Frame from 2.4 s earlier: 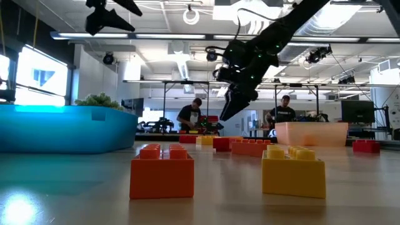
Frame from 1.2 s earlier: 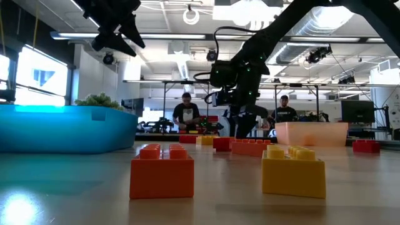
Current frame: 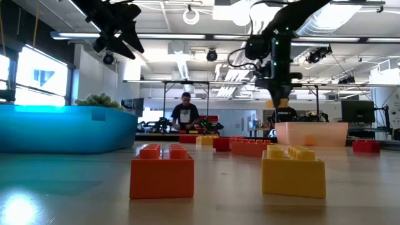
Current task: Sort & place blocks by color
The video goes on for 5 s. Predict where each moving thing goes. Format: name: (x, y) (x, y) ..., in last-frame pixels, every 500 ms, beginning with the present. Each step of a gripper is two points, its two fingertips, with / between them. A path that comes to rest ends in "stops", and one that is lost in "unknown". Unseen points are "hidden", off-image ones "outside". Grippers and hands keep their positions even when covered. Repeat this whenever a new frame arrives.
yellow toy brick: (277, 103) (301, 113) (308, 118) hidden hidden hidden hidden hidden hidden hidden hidden
robot's left gripper: (135, 58)/(143, 53) (136, 58)/(144, 52) (141, 54)/(147, 43) (148, 43)/(151, 29) (159, 32)/(161, 10) outside outside outside outside outside (174, 8)/(126, 5)
robot's right gripper: (276, 108)/(280, 107) (301, 118)/(306, 116) (308, 123)/(317, 119) (300, 111)/(310, 108) (290, 93)/(301, 92) (285, 88)/(295, 88) (278, 84)/(289, 85) (256, 73)/(272, 78) (248, 65)/(265, 72) (248, 61)/(266, 69) (249, 61)/(267, 69)

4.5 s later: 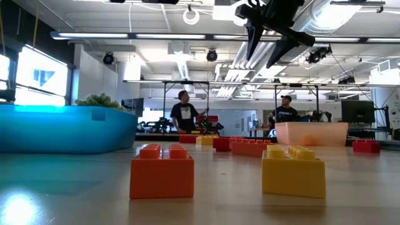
orange toy brick: (162, 173) (162, 173) (162, 173) (162, 173) (162, 173) (162, 173) (164, 173) (159, 174) (168, 169) (184, 126) (166, 90)
robot's left gripper: outside (174, 8)/(126, 5) (168, 63)/(109, 66) (175, 93)/(115, 103) (181, 108)/(122, 120) (195, 115)/(136, 130) (190, 162)/(134, 178) (174, 166)/(125, 178) (173, 163)/(144, 167) (179, 127)/(162, 125) (182, 69)/(175, 65)
robot's right gripper: (248, 61)/(266, 69) (249, 61)/(267, 69) (248, 61)/(266, 68) (248, 66)/(265, 73) (247, 68)/(265, 75) (247, 68)/(265, 75) (247, 68)/(265, 75) (247, 68)/(265, 75) (247, 68)/(265, 75) (248, 68)/(264, 75) (245, 70)/(260, 77)

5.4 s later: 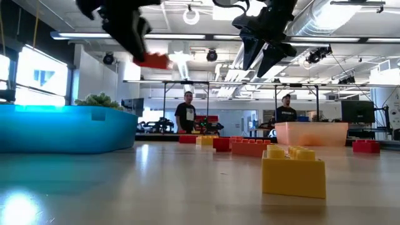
orange toy brick: (151, 61) (104, 83) (86, 96) hidden hidden hidden hidden hidden hidden hidden hidden
robot's left gripper: (145, 63)/(141, 62) (94, 82)/(91, 82) (76, 98)/(73, 97) (78, 98)/(74, 97) (81, 98)/(78, 98) (111, 85)/(112, 80) (120, 81)/(127, 72) stops
robot's right gripper: (244, 71)/(257, 77) (242, 70)/(255, 77) (243, 66)/(259, 75) (265, 61)/(286, 70) (275, 59)/(298, 67) (265, 63)/(281, 70) (231, 56)/(232, 63) (234, 76)/(221, 74) (234, 112)/(217, 107) (235, 136)/(216, 131) (238, 151)/(218, 147)

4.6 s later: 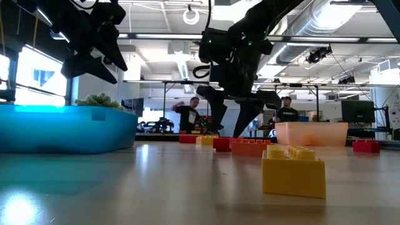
red toy brick: (223, 144) (222, 142) (207, 130) (193, 117) (173, 84) (168, 45) (162, 18) (157, 12) (157, 12) (149, 20) (129, 34)
robot's left gripper: (117, 82)/(126, 71) (117, 82)/(125, 71) (117, 82)/(125, 71) (120, 80)/(125, 70) (134, 66)/(136, 57) (149, 45)/(148, 36) (159, 21)/(158, 9) (160, 15)/(158, 5) (159, 7)/(158, 3) (157, 17)/(155, 13) (134, 33)/(131, 29)
robot's right gripper: (234, 137)/(215, 133) (238, 152)/(218, 148) (232, 151)/(226, 150) (218, 142)/(216, 142) (183, 91)/(183, 93) (181, 46)/(181, 48) (174, 27)/(175, 31) (163, 18)/(165, 23) (162, 14)/(164, 20) (162, 15)/(166, 25) (165, 16)/(174, 32)

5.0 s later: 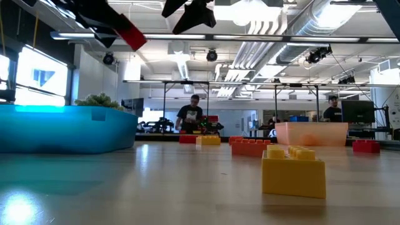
red toy brick: (129, 34) (87, 24) (12, 24) hidden hidden hidden hidden hidden hidden hidden hidden
robot's left gripper: (134, 33)/(131, 29) (96, 27)/(92, 21) (26, 28)/(19, 20) outside outside outside outside outside (92, 21)/(84, 4) (120, 19)/(116, 5) (132, 30)/(131, 19)
robot's right gripper: (165, 16)/(174, 32) (166, 19)/(176, 34) (171, 22)/(181, 37) (179, 35)/(188, 48) (187, 51)/(195, 63) (185, 49)/(194, 62) (193, 53)/(203, 65) (222, 65)/(236, 72) (238, 104)/(252, 107) (245, 135)/(260, 136) (252, 155)/(268, 156)

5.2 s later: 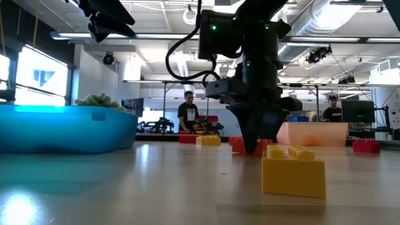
orange toy brick: (252, 148) (225, 104) (198, 60) (181, 34) hidden hidden hidden hidden hidden (153, 1) (123, 40)
robot's left gripper: (135, 34)/(134, 25) (139, 30)/(137, 20) (141, 29)/(137, 18) (149, 16)/outside outside outside outside outside outside outside (134, 38)/(130, 31)
robot's right gripper: (255, 154)/(265, 155) (202, 116)/(212, 121) (169, 50)/(179, 58) (170, 19)/(179, 27) outside outside outside outside outside outside outside/(191, 11)

